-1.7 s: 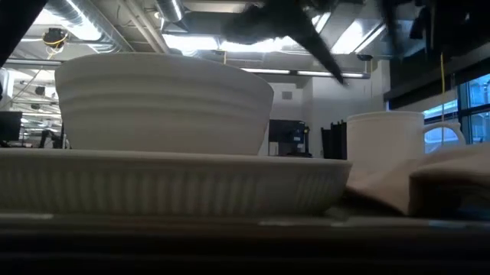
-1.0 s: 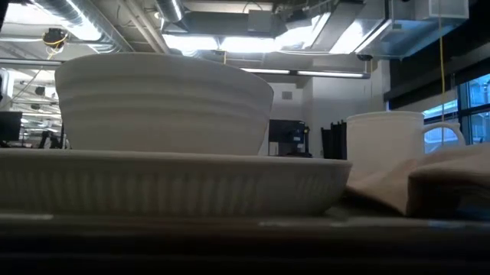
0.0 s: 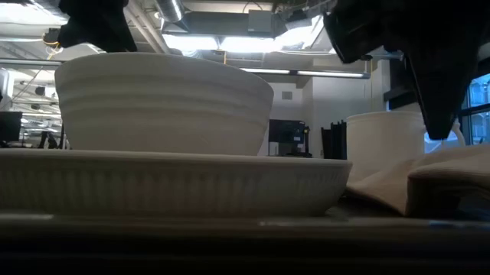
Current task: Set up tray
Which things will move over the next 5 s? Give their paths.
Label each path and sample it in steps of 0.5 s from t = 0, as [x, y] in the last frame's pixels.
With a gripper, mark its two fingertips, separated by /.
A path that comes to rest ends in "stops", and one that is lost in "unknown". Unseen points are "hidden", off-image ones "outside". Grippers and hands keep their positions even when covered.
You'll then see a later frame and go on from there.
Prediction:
white mug: [397, 150] [393, 151] [389, 151] stops
beige cloth napkin: [429, 181] [427, 191] [424, 197] stops
robot's right gripper: [440, 126]/[441, 141] [412, 191]/[426, 189] [368, 191]/[393, 187] [380, 189]/[395, 185] [389, 136]/[396, 131] [448, 141]/[446, 126] [445, 127]/[443, 109] [480, 7]/outside outside outside outside

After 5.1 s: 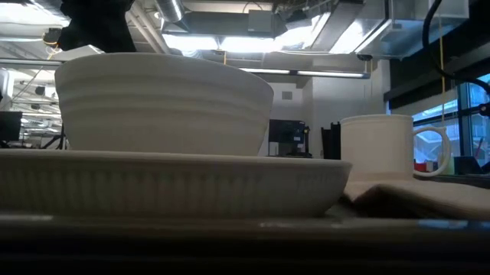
gold spoon: hidden hidden hidden hidden hidden hidden [426, 157] [423, 185] stops
robot's right gripper: outside outside outside outside outside [398, 105]/[400, 106] [427, 165]/[429, 166] [413, 199]/[414, 199] [421, 197]/[424, 198] [398, 194]/[405, 195] [408, 197]/[416, 198]

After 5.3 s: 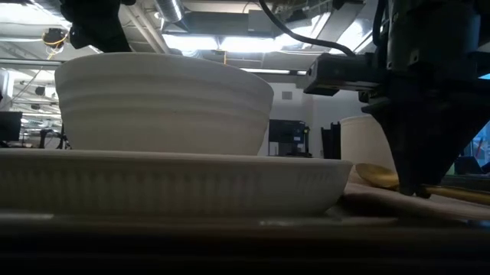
robot's left gripper: [129, 70]/[130, 68] [129, 70]/[130, 68] [127, 71]/[128, 68] [123, 71]/[124, 68] [123, 71]/[124, 68] [127, 73]/[129, 70] [131, 79]/[133, 76] stops
robot's right gripper: [409, 197]/[418, 198] [407, 197]/[421, 198] [389, 165]/[414, 169] [272, 7]/[286, 17] [284, 63]/[291, 64] [302, 118]/[315, 110] [298, 133]/[311, 122] [288, 162]/[304, 161] [309, 194]/[321, 190] [314, 194]/[316, 193] [308, 183]/[308, 183]

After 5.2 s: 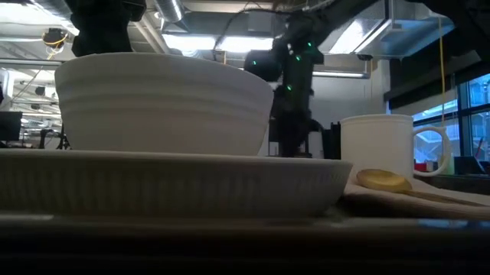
gold knife: hidden hidden [338, 21] [413, 81] [456, 158] [452, 169] [452, 174] [453, 184] [453, 194] stops
robot's right gripper: [286, 163]/[287, 163] [289, 105]/[289, 105] outside outside outside outside outside outside outside outside outside

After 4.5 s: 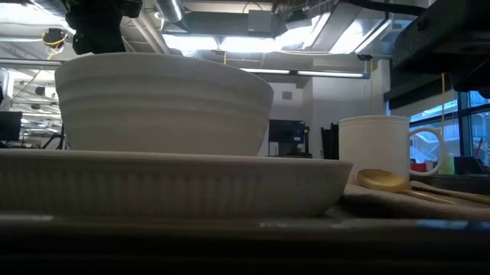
robot's left gripper: [126, 78]/[127, 76] [126, 78]/[127, 76] [125, 78]/[126, 76] [125, 78]/[126, 75] [125, 78]/[127, 75] [156, 61]/[161, 52] [179, 83]/[186, 77] [207, 136]/[214, 134] [211, 162]/[219, 162] [209, 177]/[216, 178] [208, 181]/[209, 181]
robot's right gripper: outside outside outside outside [334, 1]/[353, 19] outside [381, 10]/[395, 27] [370, 25]/[386, 39] [368, 31]/[385, 44] stops

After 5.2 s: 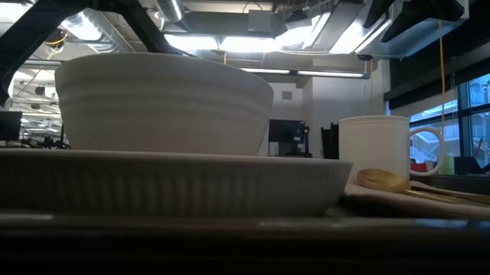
gold fork: hidden hidden [205, 23] [201, 23] [199, 22] [202, 20] [204, 18] [208, 14] [222, 22] [283, 13] [359, 29]
robot's left gripper: [208, 181]/[208, 182] [223, 120]/[223, 120] [226, 31]/[226, 30] [213, 17]/[213, 17] [218, 29]/[219, 28] [221, 24]/[221, 23] [221, 25]/[222, 24] [219, 28]/[225, 22] [212, 18]/[223, 2] outside outside
robot's right gripper: [366, 29]/[382, 42] [359, 27]/[376, 41] outside/[330, 8] outside outside outside/[267, 1] outside outside outside [269, 6]/[269, 6] [332, 27]/[332, 27]

